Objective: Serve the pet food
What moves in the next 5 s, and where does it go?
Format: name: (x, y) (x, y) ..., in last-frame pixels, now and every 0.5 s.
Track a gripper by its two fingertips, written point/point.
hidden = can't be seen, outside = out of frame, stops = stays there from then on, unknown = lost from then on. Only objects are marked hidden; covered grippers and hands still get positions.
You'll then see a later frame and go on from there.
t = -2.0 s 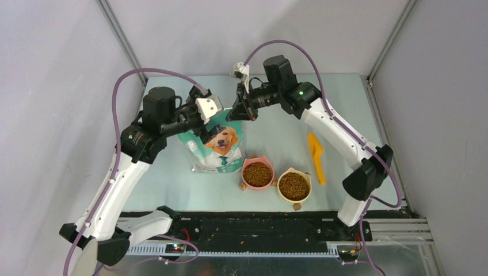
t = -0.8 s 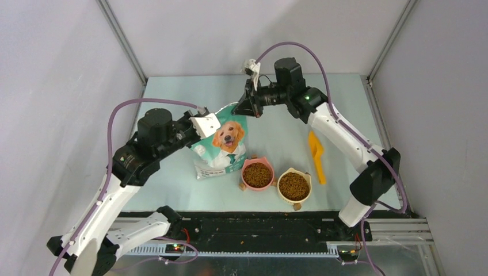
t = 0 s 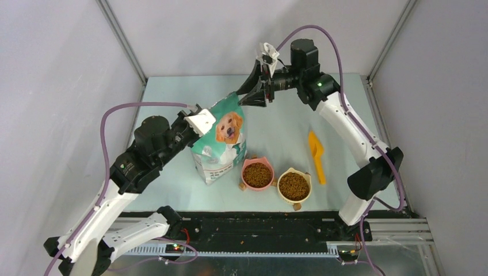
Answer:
robot's left gripper: (203, 116)/(203, 116) (205, 116)/(205, 116) (203, 103)/(220, 124) (203, 97)/(220, 120) (196, 116)/(207, 137) (196, 126)/(196, 126) (199, 119)/(199, 119) (194, 126)/(194, 126) (196, 128)/(196, 128) (197, 128)/(197, 128) (207, 122)/(208, 125)
robot's right gripper: (237, 103)/(236, 93) (231, 112)/(231, 89) (232, 110)/(231, 93) (230, 101)/(230, 101) (233, 102)/(233, 102) (240, 106)/(240, 106) (246, 111)/(246, 111) (246, 113)/(245, 104) (242, 115)/(241, 107) (239, 112)/(239, 112) (239, 109)/(239, 109)

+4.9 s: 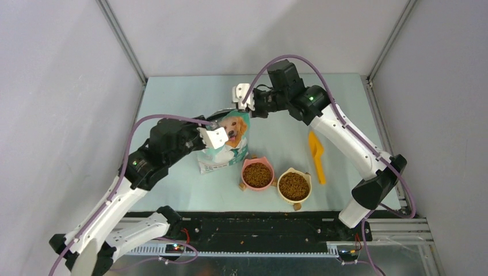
robot's left gripper: (203, 119)/(208, 130) (208, 126)/(208, 126) (209, 127)/(209, 127) (209, 127)/(209, 127) (210, 129)/(210, 129) (211, 129)/(211, 129) (211, 130)/(211, 130) (213, 119)/(220, 137) (220, 127)/(220, 127) (221, 131)/(221, 131) (222, 131)/(222, 131)
robot's right gripper: (239, 110)/(239, 110) (241, 112)/(241, 111) (239, 121)/(237, 113) (235, 116)/(235, 116) (231, 120)/(231, 117) (230, 120)/(230, 120) (225, 123)/(225, 123) (224, 122)/(224, 122) (227, 123)/(226, 120) (225, 126)/(225, 125) (232, 128)/(230, 116)

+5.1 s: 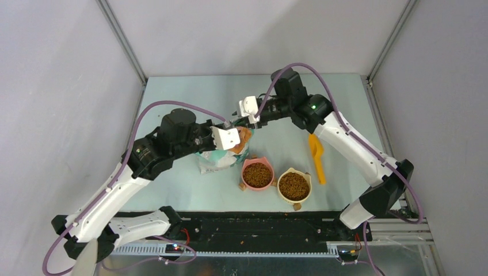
teal dog food bag: (223, 146) (224, 145) (224, 143) (220, 137) stops
robot's left gripper: (222, 131)/(222, 131) (222, 130)/(222, 130) (220, 119)/(226, 136) (210, 86)/(233, 111) (158, 122)/(184, 128) (171, 141)/(193, 139) (176, 158)/(195, 152) (172, 164)/(191, 156) (166, 163)/(185, 154) (155, 166)/(174, 151) (153, 165)/(173, 150)
robot's right gripper: (235, 124)/(233, 115) (244, 120)/(243, 115) (249, 118)/(249, 118) (244, 121)/(244, 103) (242, 115)/(243, 90) (268, 108)/(276, 92) (302, 118)/(323, 119) (321, 122)/(343, 128) (324, 124)/(346, 131) (329, 124)/(351, 131) (329, 124)/(351, 131)

